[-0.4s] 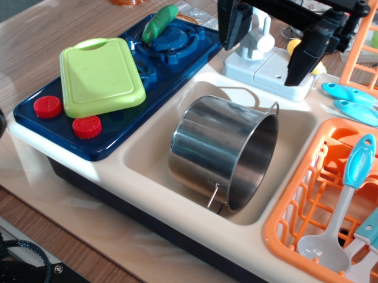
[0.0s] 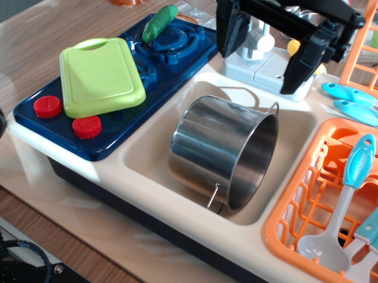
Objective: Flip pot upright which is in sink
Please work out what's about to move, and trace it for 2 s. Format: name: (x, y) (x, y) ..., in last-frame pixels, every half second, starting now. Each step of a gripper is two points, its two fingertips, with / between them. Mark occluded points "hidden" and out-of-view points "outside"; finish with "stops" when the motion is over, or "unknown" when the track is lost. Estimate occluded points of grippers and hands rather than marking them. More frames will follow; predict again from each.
stainless steel pot: (223, 153) (223, 153) (223, 153) (217, 147) (223, 136)
black robot gripper: (224, 57)/(282, 93) (231, 80)/(280, 127) (226, 112)/(271, 159) (208, 109)/(233, 135) (190, 104)/(200, 113)

